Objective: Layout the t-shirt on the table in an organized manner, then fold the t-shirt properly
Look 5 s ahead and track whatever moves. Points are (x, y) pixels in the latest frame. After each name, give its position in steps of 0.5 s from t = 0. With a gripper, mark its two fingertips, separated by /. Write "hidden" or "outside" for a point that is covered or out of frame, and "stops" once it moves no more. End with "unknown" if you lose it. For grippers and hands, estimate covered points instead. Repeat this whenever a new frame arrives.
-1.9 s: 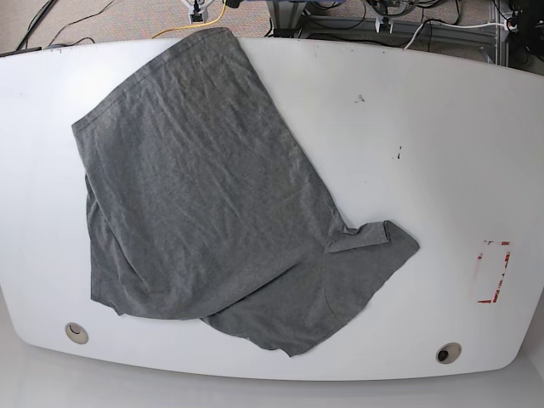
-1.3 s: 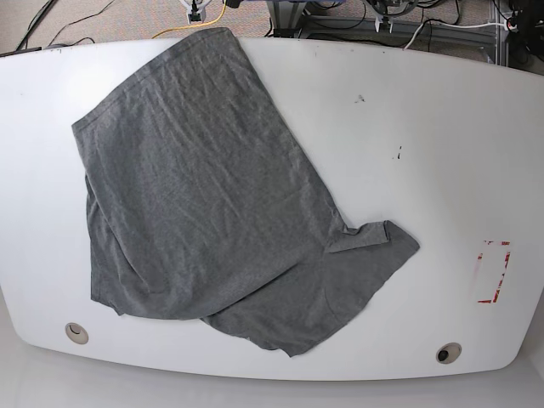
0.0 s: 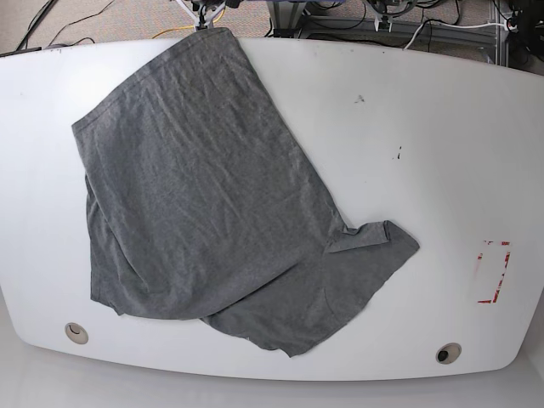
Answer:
robot's left gripper: (378, 3)/(374, 2) (378, 3)/(374, 2) (386, 10)/(382, 10) (399, 9)/(394, 8) outside (431, 10)/(426, 9) (450, 42)/(444, 42) (453, 86)/(446, 86) (426, 121)/(419, 120) (437, 136)/(430, 135) (439, 143)/(432, 142)
robot's right gripper: (219, 8)/(217, 8) (218, 6)/(217, 6) outside outside outside outside (177, 12)/(174, 12) (175, 60)/(173, 61) (203, 91)/(170, 92) (260, 68)/(224, 80) (251, 69)/(216, 82)

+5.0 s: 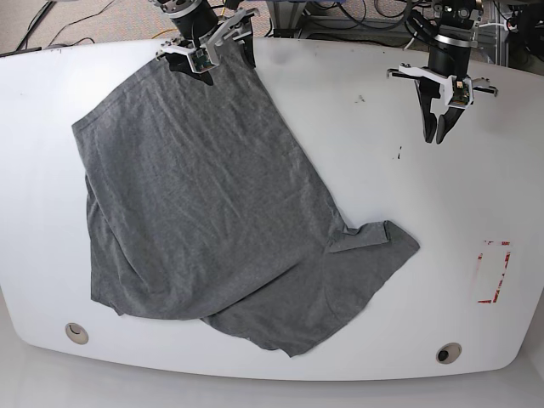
grey t-shirt: (219, 207) (219, 207) (225, 204) (230, 202) (234, 201) stops
robot's left gripper: (439, 143)/(432, 142) (439, 146)/(432, 146) (439, 147)/(432, 146) (444, 147)/(437, 146) (470, 150)/(463, 149) (475, 149)/(468, 149) (475, 149)/(468, 149) (470, 150)/(463, 150) (468, 150)/(461, 149) (452, 149)/(445, 148) (430, 146)/(424, 145)
robot's right gripper: (251, 69)/(216, 82) (247, 65)/(213, 79) (254, 59)/(221, 74) (251, 67)/(240, 72) (274, 59)/(272, 60) (285, 56)/(278, 63) (289, 51)/(264, 73) (288, 63)/(261, 85) (247, 105)/(217, 123) (184, 147)/(151, 157) (131, 176)/(100, 179)

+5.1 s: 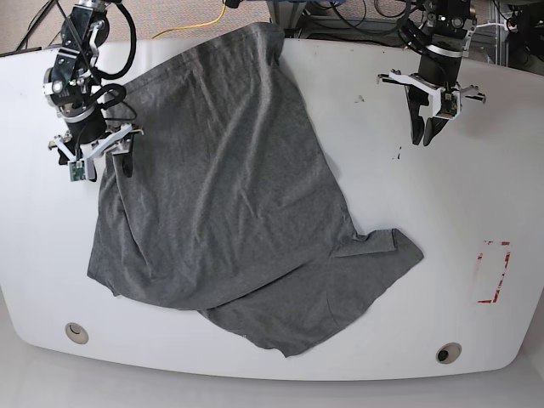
robot's left gripper: (426, 146)/(420, 145) (418, 150)/(411, 149) (418, 156)/(411, 154) (414, 157)/(407, 156) (362, 132)/(356, 130) (314, 90)/(308, 87) (310, 87)/(285, 70) (314, 101)/(288, 88) (315, 112)/(290, 102) (306, 127)/(282, 119) (293, 125)/(293, 124)
robot's right gripper: (127, 177)/(98, 179) (101, 196)/(76, 195) (108, 207)/(86, 203) (115, 213)/(97, 208) (123, 211)/(122, 211) stops

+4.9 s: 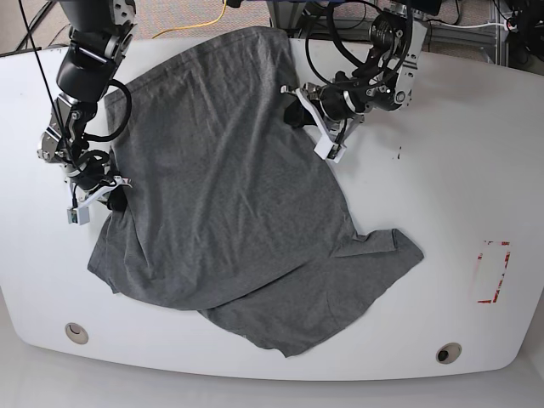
grey t-shirt: (238, 199) (240, 198) (268, 191) (297, 184) (316, 178) (321, 174) stops
robot's left gripper: (294, 125)/(291, 124) (314, 133)/(314, 133) (378, 149)/(377, 149) (434, 159)/(434, 158) (456, 165)/(455, 164) (466, 173)/(452, 162) (474, 181)/(453, 165) (449, 185)/(428, 166) (414, 148)/(394, 126) (405, 114)/(391, 98) (415, 117)/(401, 101)
robot's right gripper: (122, 208)/(121, 208) (120, 207)/(119, 207) (127, 202)/(125, 202) (145, 170)/(143, 170) (175, 137)/(154, 142) (170, 179)/(123, 190) (160, 205)/(115, 214) (169, 212)/(127, 218) (170, 228)/(131, 228) (194, 223)/(157, 228) (195, 214)/(172, 216)

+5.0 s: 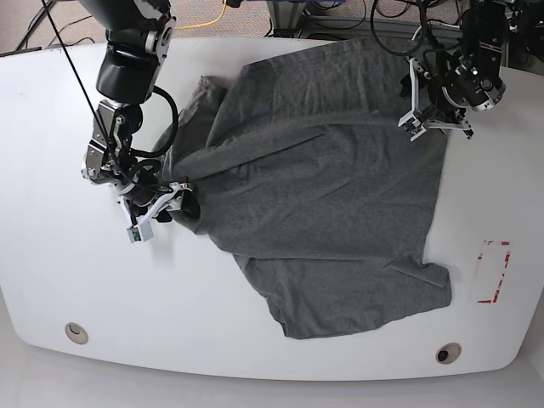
grey t-shirt: (323, 174) (315, 161) (307, 150) (303, 146) stops
robot's left gripper: (415, 117)/(401, 101) (415, 130)/(401, 114) (421, 148)/(407, 132) (419, 147)/(404, 131) (480, 140)/(461, 132) (478, 114)/(452, 105) (459, 114)/(435, 103) (442, 108)/(441, 108) (444, 101)/(443, 101) (445, 95)/(444, 94) (445, 95)/(444, 94)
robot's right gripper: (195, 214)/(172, 216) (181, 191)/(178, 191) (173, 140)/(170, 141) (180, 145)/(149, 154) (186, 163)/(139, 176) (188, 162)/(141, 175) (182, 218)/(136, 228) (199, 264)/(159, 266) (229, 271)/(194, 267) (259, 270)/(225, 265) (255, 262)/(252, 262)

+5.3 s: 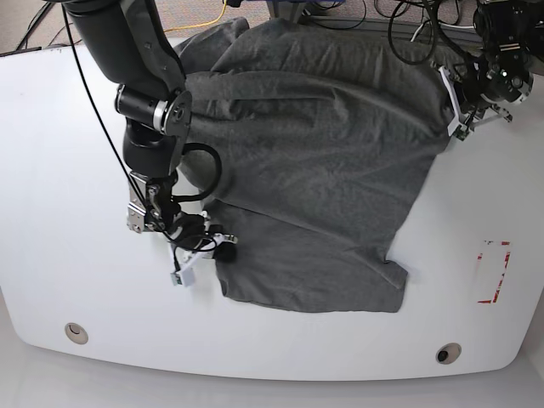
grey t-shirt: (303, 145) (293, 147) (284, 142) stops
robot's left gripper: (447, 105)/(446, 105) (451, 152)/(450, 151) (441, 178)/(440, 178) (439, 183)/(439, 182) (439, 183)/(439, 182) (439, 183)/(439, 182) (439, 184)/(439, 183) (439, 186)/(438, 186) (457, 209)/(447, 201) (492, 224)/(468, 212) (519, 165)/(495, 160)
robot's right gripper: (232, 260)/(231, 259) (180, 231)/(178, 231) (165, 189)/(160, 189) (168, 210)/(123, 219) (167, 238)/(128, 239) (168, 243)/(134, 240) (180, 240)/(155, 237) (169, 232)/(168, 232) (165, 230)/(164, 230) stops

